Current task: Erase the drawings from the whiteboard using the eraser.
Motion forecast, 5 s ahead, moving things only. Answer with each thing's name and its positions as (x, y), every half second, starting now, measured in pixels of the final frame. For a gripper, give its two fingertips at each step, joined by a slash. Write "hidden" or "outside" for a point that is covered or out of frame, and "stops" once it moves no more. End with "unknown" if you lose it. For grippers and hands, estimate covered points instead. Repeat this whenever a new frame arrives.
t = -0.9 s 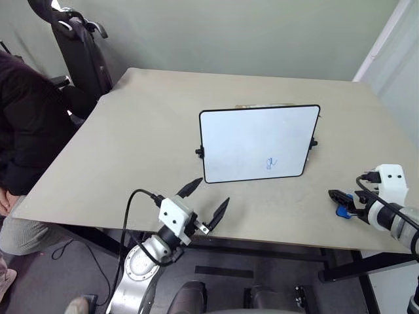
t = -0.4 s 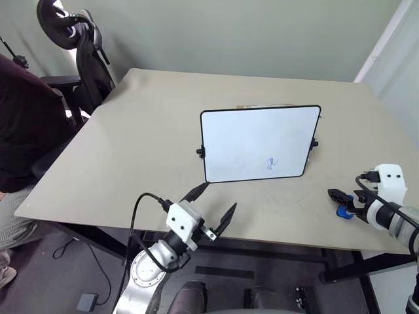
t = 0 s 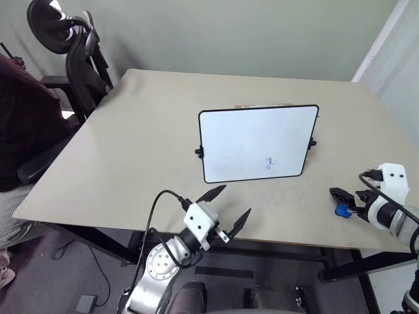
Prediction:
blue eraser: (345, 206) (345, 206) (345, 206) (347, 206) (340, 184) (310, 171) (287, 168) (270, 167) (278, 159) (263, 154) (251, 154)
right gripper: (330, 190)/(355, 192) (334, 196)/(358, 198) (336, 200)/(352, 203) (340, 203)/(346, 205) (332, 181)/(337, 183) (303, 169)/(308, 170) (282, 167)/(287, 168) (266, 166)/(270, 167) (274, 158)/(279, 158) (259, 153)/(264, 154) (247, 153)/(252, 154)

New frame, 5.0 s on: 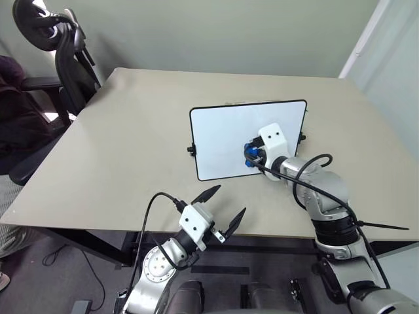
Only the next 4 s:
blue eraser: (251, 154) (274, 158) (280, 156) (286, 151) (291, 150) (327, 161) (329, 189) (326, 194) (323, 194)
right gripper: (247, 153)/(252, 154) (269, 157)/(275, 157) (276, 156)/(281, 156) (281, 150)/(286, 151) (287, 148)/(292, 148) (319, 162)/(325, 162) (322, 188)/(327, 189) (318, 194)/(337, 192) (314, 188)/(339, 182)

